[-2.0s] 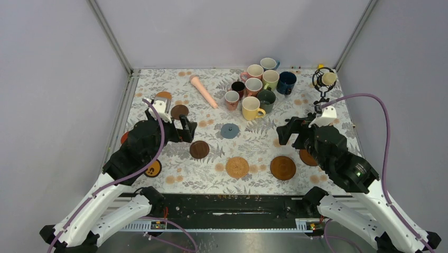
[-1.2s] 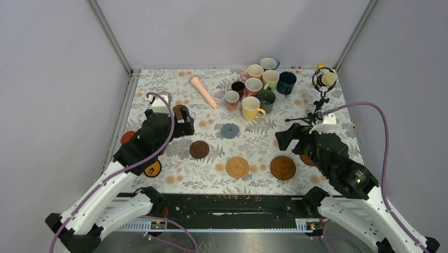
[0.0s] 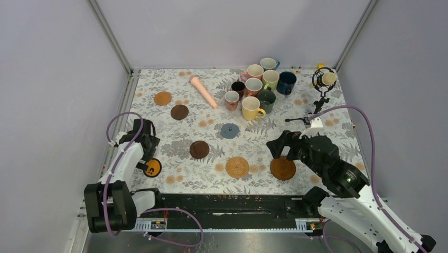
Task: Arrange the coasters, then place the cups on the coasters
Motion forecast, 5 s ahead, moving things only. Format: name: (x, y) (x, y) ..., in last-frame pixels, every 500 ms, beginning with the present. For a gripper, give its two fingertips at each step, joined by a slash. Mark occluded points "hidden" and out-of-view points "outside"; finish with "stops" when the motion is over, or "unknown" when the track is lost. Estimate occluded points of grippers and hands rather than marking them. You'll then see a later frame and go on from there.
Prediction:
robot's left gripper: (146, 166)/(154, 147) (152, 168)/(160, 151) (160, 164)/(169, 148) (144, 165)/(149, 147) (141, 172)/(146, 152) (148, 171)/(155, 152) (143, 173)/(148, 154) (144, 175)/(150, 157) (150, 172)/(158, 154) (159, 163)/(169, 146) (148, 173)/(155, 154)

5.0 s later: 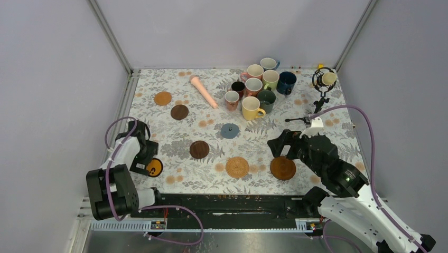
robot's left gripper: (148, 173)/(155, 155) (149, 174)/(157, 157) (153, 170)/(162, 154) (151, 169)/(160, 152) (148, 176)/(158, 158) (151, 174)/(161, 157) (156, 170)/(167, 155) (148, 178)/(158, 161) (145, 179)/(155, 161) (139, 176)/(141, 169) (143, 182)/(144, 182)

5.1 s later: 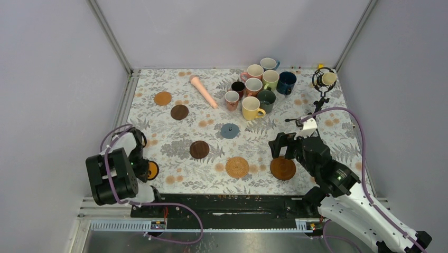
orange coaster with black rim: (149, 171) (151, 159) (153, 152) (153, 152) (153, 152) (153, 152) (154, 152) (160, 150) (167, 151) stops
robot's left gripper: (145, 181)/(145, 181) (155, 171)/(155, 170) (164, 149)/(164, 148) (146, 152)/(153, 142) (145, 149)/(151, 140) (140, 150)/(147, 141) (143, 151)/(150, 142) (151, 148)/(158, 140) (157, 152)/(165, 145) (163, 138)/(172, 132) (204, 138)/(214, 135)
robot's right gripper: (269, 142)/(289, 138) (269, 142)/(289, 138) (269, 142)/(289, 138) (268, 144)/(287, 141) (268, 143)/(287, 139) (271, 144)/(290, 140) (272, 144)/(291, 140) (272, 144)/(291, 140) (270, 143)/(290, 139) (259, 147)/(274, 146) (248, 155)/(260, 156)

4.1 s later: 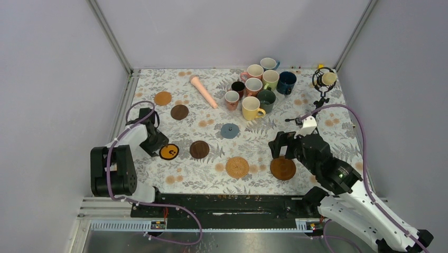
dark brown wooden coaster: (199, 150) (199, 150) (199, 150) (199, 150) (199, 150) (193, 149) (189, 150) stops
tan woven coaster: (237, 167) (237, 167) (237, 167) (237, 167) (237, 167) (237, 167) (237, 167) (237, 167) (237, 167) (236, 167) (224, 166)
robot's left gripper: (158, 154)/(165, 146) (176, 135)/(186, 130) (210, 141)/(219, 139) (207, 145)/(217, 142) (201, 144)/(210, 141) (186, 146)/(196, 143) (180, 152)/(190, 149) (179, 157)/(189, 153) (181, 130)/(193, 127) (168, 126)/(189, 124) (168, 126)/(190, 124)
robot's right gripper: (269, 143)/(289, 139) (255, 148)/(268, 149) (248, 156)/(260, 158) (247, 160)/(259, 161) (247, 160)/(259, 161) (245, 160)/(257, 161) (244, 160)/(256, 161) (242, 164)/(253, 164) (241, 164)/(252, 166) (239, 164)/(248, 167) (227, 156)/(232, 157)

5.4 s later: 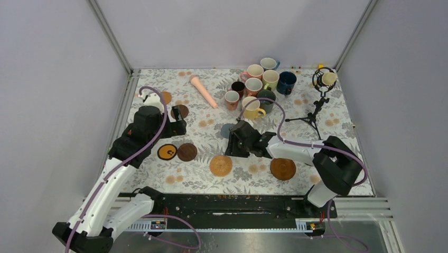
tan woven coaster: (221, 166) (221, 166) (215, 162) (214, 161) (214, 161) (213, 155) (213, 149) stops
robot's left gripper: (163, 125)/(185, 122) (155, 124)/(178, 120) (153, 124)/(175, 119) (142, 124)/(165, 117) stops
robot's right gripper: (226, 154)/(233, 154) (223, 171)/(230, 171) (219, 166)/(226, 166) (215, 157)/(222, 157) (212, 161)/(217, 161) (208, 153)/(214, 153) (209, 149)/(215, 149) (221, 134)/(231, 133) (222, 130)/(233, 128) (221, 130)/(232, 129) (233, 143)/(242, 142)

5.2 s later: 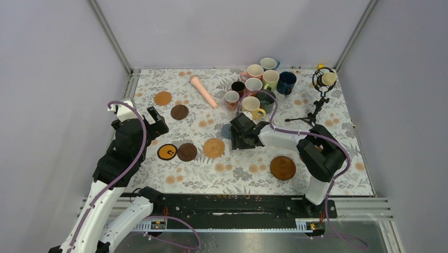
blue-grey round coaster: (230, 131) (230, 131) (227, 130) (222, 129) (216, 127) (212, 126) stops
robot's left gripper: (140, 126)/(162, 117) (140, 126)/(163, 118) (140, 126)/(163, 118) (140, 126)/(163, 118) (140, 126)/(163, 118) (140, 126)/(163, 118) (140, 126)/(163, 118) (143, 127)/(165, 118) (130, 145)/(145, 129) (127, 151)/(137, 135) (128, 152)/(137, 139)
robot's right gripper: (234, 147)/(245, 146) (229, 136)/(243, 137) (225, 130)/(238, 131) (219, 127)/(231, 129) (214, 126)/(225, 127) (210, 125)/(221, 126) (208, 126)/(219, 127) (212, 125)/(223, 124) (236, 141)/(248, 138) (239, 145)/(250, 142) (238, 145)/(249, 142)

